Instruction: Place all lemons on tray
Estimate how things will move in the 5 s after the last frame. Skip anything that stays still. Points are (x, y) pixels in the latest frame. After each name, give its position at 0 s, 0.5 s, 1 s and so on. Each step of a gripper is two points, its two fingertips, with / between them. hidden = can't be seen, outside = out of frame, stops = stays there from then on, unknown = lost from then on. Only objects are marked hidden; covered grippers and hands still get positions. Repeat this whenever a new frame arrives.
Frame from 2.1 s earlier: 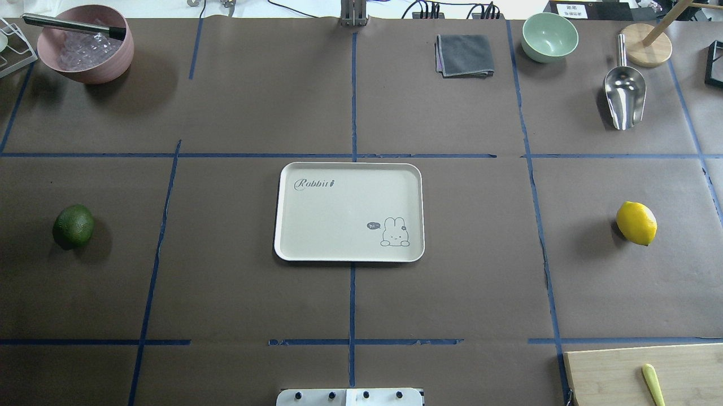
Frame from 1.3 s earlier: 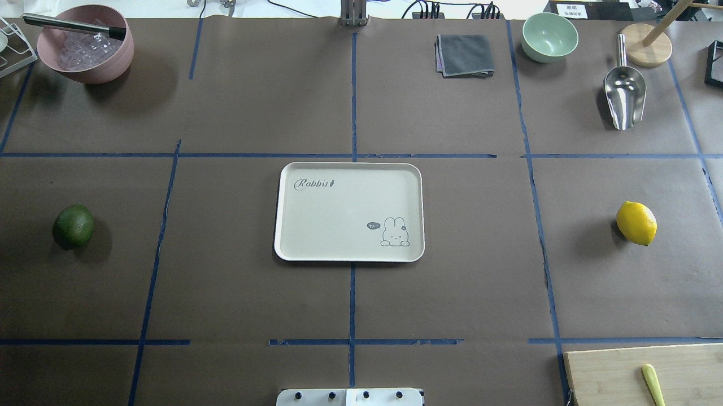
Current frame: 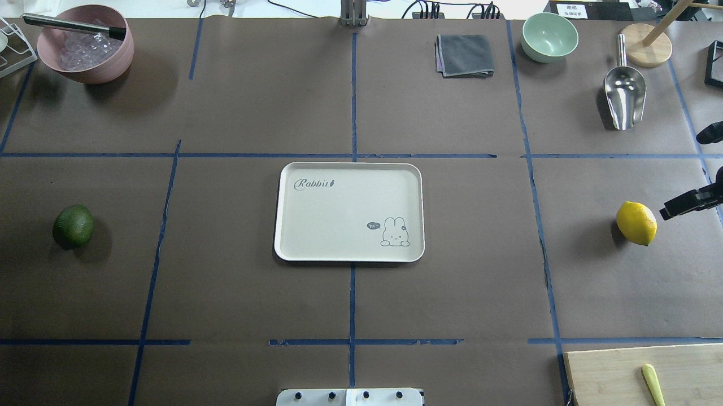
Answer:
yellow lemon: (636, 223) (636, 223) (636, 223) (636, 223) (630, 219) (569, 209) (472, 204) (398, 213) stops
robot's right gripper: (666, 215)/(706, 205) (631, 217)/(669, 208) (626, 224)/(663, 216) (620, 231)/(657, 222) (617, 229)/(644, 223) (565, 204)/(592, 201) (430, 199)/(459, 205) (384, 211)/(412, 219) (382, 217)/(410, 224) (374, 212)/(413, 222) (405, 181)/(447, 195)

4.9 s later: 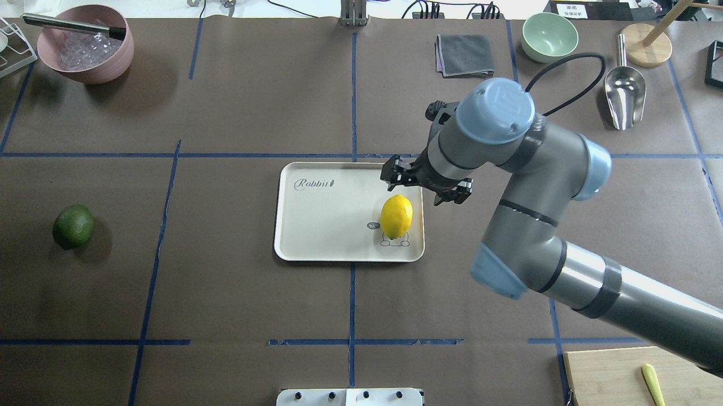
dark green lemon: (73, 227) (73, 227) (74, 227) (75, 227) (109, 221) (202, 204) (265, 203) (314, 210) (317, 217) stops
robot's left gripper: outside (10, 219)/(54, 219) (50, 227)/(92, 228) (55, 230)/(97, 233) (75, 225)/(105, 227) (175, 197)/(204, 192) (283, 210)/(312, 203) (304, 218)/(333, 213) (305, 225)/(337, 219) (288, 208)/(329, 200) (169, 191)/(215, 190)
robot's right gripper: (394, 188)/(436, 201) (473, 172)/(517, 183) (496, 174)/(540, 183) (497, 175)/(542, 184) (500, 175)/(544, 185) (530, 165)/(575, 174) (557, 166)/(602, 172) (559, 165)/(604, 171) (559, 165)/(604, 171) (563, 162)/(608, 169) (634, 160)/(681, 160)

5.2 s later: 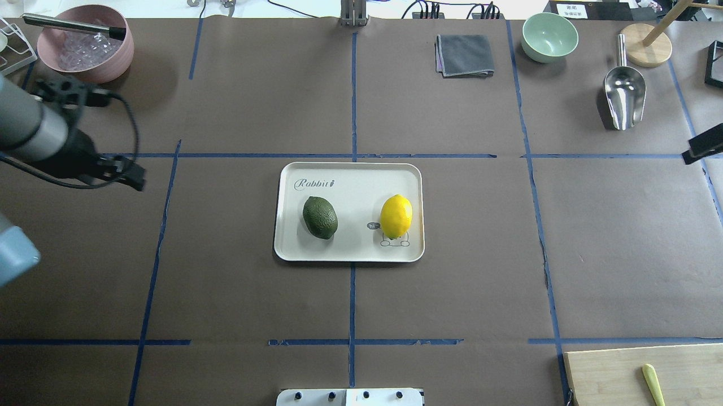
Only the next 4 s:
robot's left gripper: (99, 181)/(145, 186) outside outside outside outside stops
robot's right gripper: (683, 159)/outside outside outside stops

